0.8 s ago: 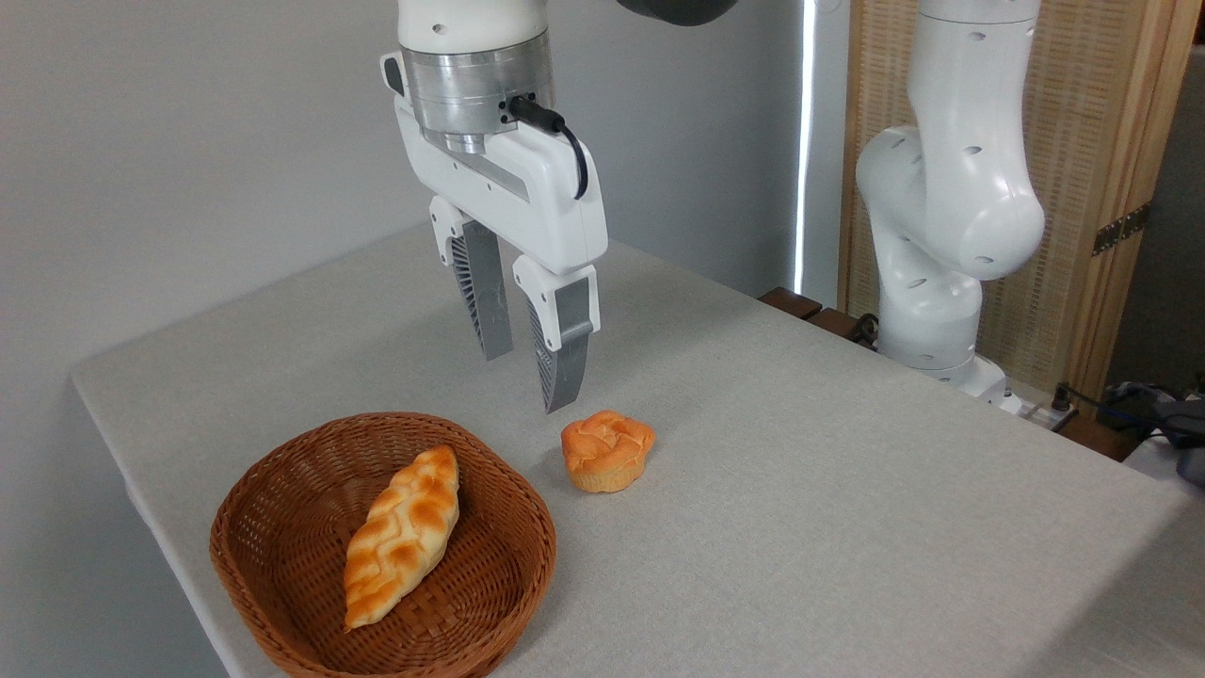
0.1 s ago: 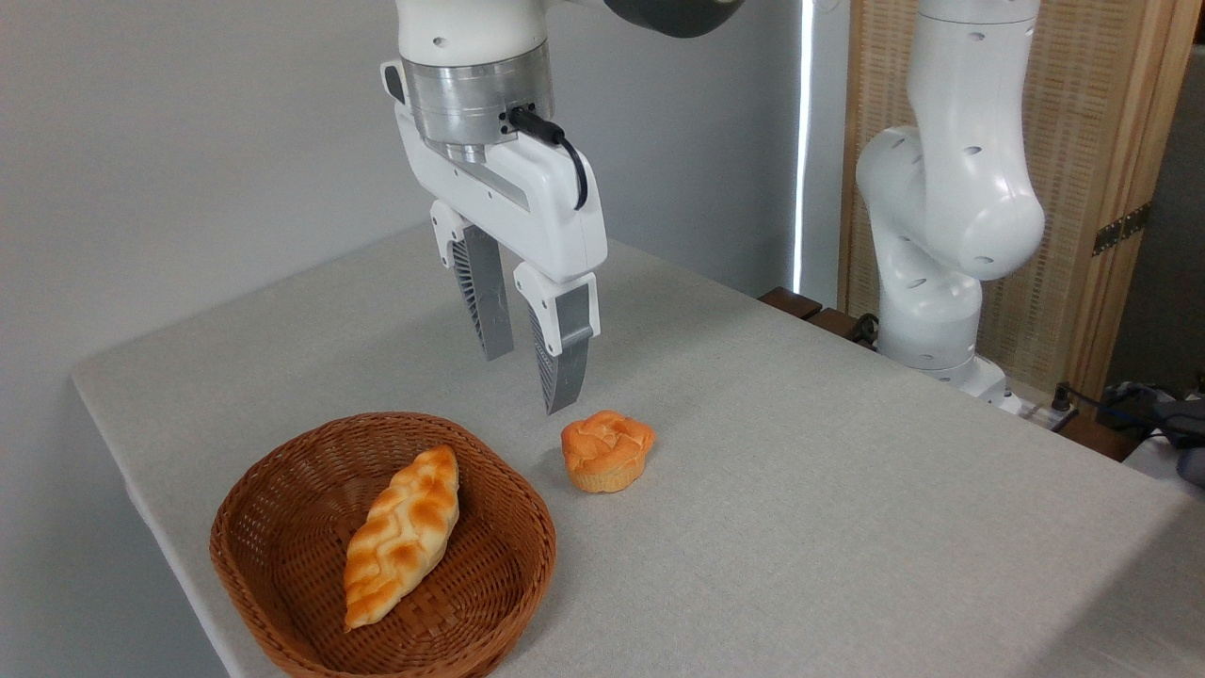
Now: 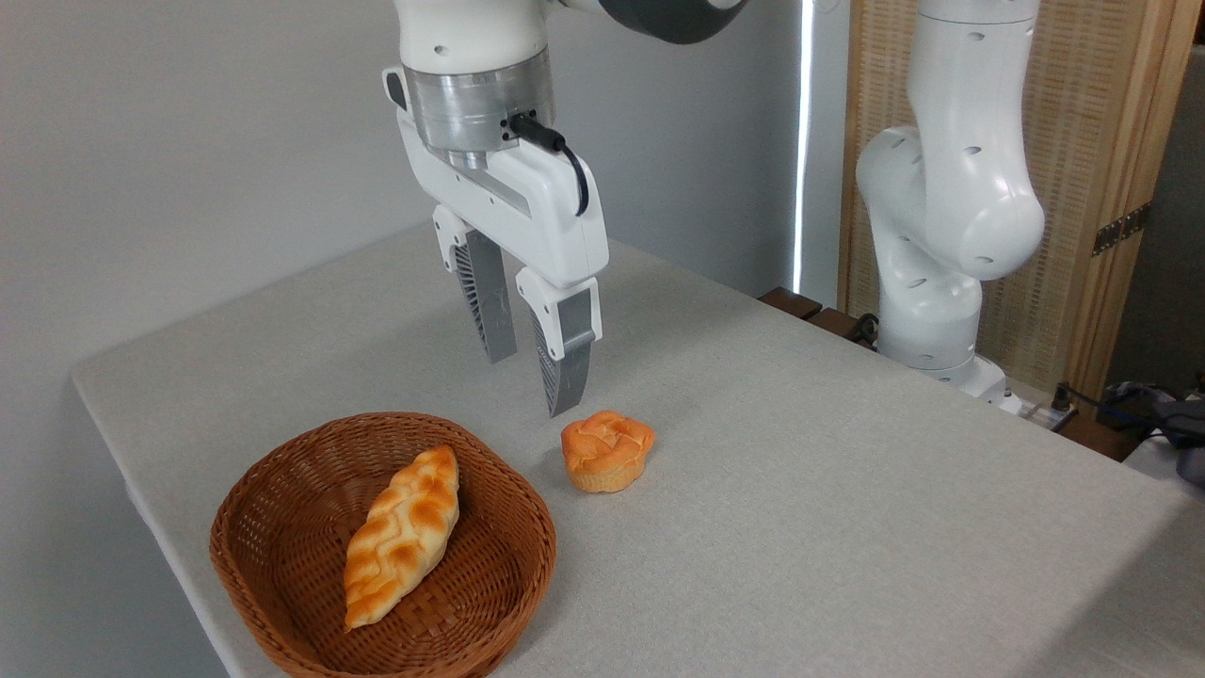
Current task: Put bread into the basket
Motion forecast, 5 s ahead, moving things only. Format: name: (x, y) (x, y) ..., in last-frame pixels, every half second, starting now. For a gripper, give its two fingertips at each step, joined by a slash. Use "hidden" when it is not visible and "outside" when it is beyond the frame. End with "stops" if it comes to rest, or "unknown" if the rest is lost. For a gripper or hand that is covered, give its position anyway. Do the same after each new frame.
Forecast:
small orange muffin-shaped bread: (606, 452) (606, 452) (606, 452) (606, 452) (607, 453) (608, 452) (605, 445) (532, 432) (456, 431) (442, 450) (433, 461)
robot gripper: (503, 358)/(565, 411) (535, 360)/(576, 416) (561, 379)/(588, 434) (587, 397)/(601, 452) (593, 411)/(601, 457) (596, 423)/(599, 454) (593, 422)/(595, 439) (525, 405)/(526, 421) (463, 389)/(469, 410) (473, 379)/(494, 414) (478, 373)/(508, 416)

